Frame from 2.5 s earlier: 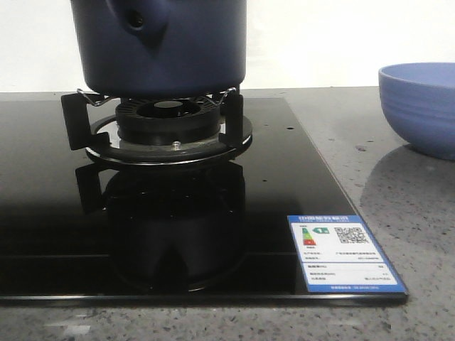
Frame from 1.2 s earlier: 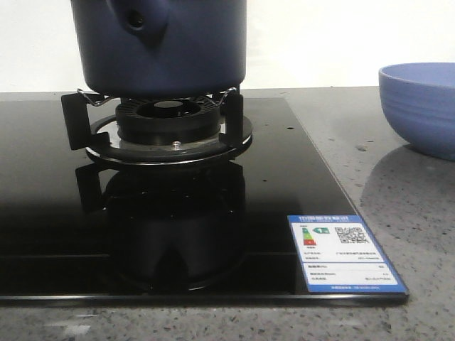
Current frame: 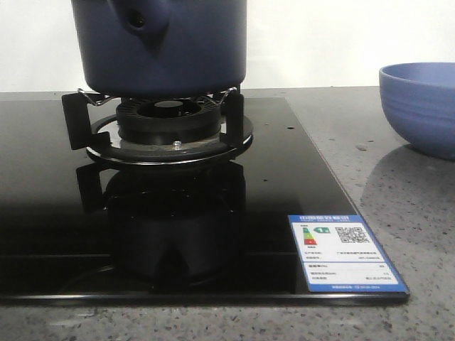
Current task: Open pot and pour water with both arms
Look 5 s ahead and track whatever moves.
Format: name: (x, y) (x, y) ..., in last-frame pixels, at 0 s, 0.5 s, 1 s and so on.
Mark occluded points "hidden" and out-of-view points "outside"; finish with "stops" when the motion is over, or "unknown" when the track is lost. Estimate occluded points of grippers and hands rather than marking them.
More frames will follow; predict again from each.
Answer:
light blue ribbed bowl: (449, 109) (449, 109) (446, 107) (442, 65) hidden hidden hidden hidden hidden hidden hidden

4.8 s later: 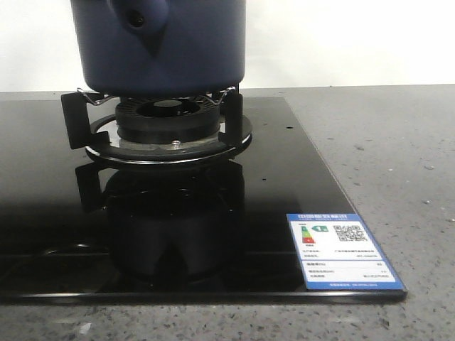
light blue ribbed bowl: hidden hidden hidden hidden hidden hidden (434, 57) (430, 103) (428, 105) stops

